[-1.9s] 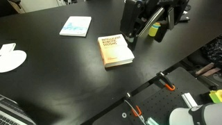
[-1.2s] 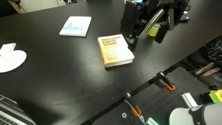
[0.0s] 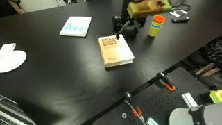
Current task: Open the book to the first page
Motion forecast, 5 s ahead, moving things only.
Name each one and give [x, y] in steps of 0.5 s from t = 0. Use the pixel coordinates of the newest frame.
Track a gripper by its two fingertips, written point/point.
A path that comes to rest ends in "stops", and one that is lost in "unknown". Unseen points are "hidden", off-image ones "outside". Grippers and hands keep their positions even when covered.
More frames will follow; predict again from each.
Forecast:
gripper: [134, 35]/[118, 38] [132, 40]/[119, 42] [132, 45]/[120, 45] [131, 48]/[119, 47] [128, 48]/[117, 46] [127, 47]/[116, 45] [126, 42]/[113, 41] [119, 35]/[106, 36] [108, 26]/[102, 28] [101, 27]/[100, 28] [96, 39]/[95, 39]

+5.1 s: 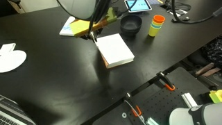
orange and white hardcover book: [114, 50] [110, 51] [103, 55] stops
gripper: [95, 40]/[94, 41] [88, 47]/[80, 51] [87, 45]/[70, 54] [112, 41]/[97, 45] [130, 45]/[115, 47] [131, 49]/[116, 51] [133, 48]/[119, 50] [134, 46]/[122, 46] [134, 49]/[122, 50] [133, 51]/[121, 51] [131, 49]/[119, 48]

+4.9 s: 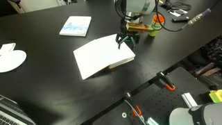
gripper: [131, 49]/[119, 49] [130, 49]/[118, 48] [128, 50]/[116, 48] [126, 48]/[114, 46] [124, 50]/[114, 48] [123, 49]/[110, 47] [120, 50]/[106, 49] [114, 53]/[99, 53] [106, 53]/[90, 54] [96, 54]/[80, 56] [93, 61]/[76, 64]

